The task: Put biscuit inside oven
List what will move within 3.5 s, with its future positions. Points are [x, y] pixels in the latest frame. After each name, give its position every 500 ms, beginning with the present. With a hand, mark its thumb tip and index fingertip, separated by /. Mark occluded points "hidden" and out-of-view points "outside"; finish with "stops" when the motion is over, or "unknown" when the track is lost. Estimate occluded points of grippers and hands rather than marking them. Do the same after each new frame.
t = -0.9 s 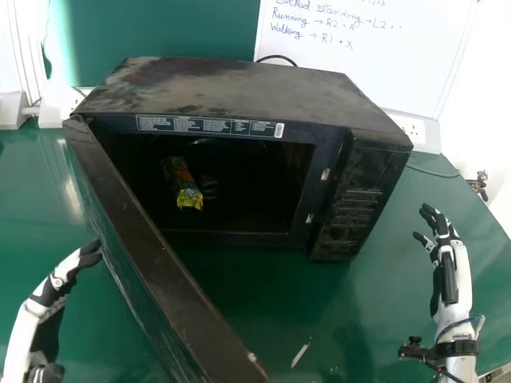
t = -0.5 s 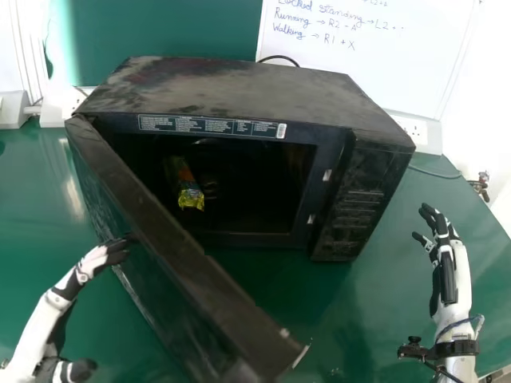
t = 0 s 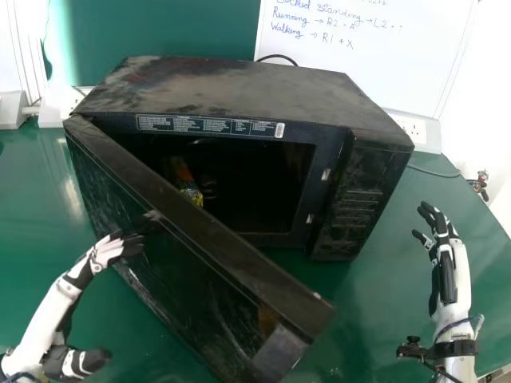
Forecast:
black microwave oven door: [190, 260] [199, 250] [205, 239] [211, 228] [215, 214] [215, 200] stops
left robot hand: [110, 355]/[143, 247] [124, 347]/[156, 239] [148, 342]/[178, 238] [172, 337]/[200, 238] [200, 326]/[225, 234] [229, 310]/[251, 228] [238, 308]/[257, 233] [244, 306]/[259, 235]

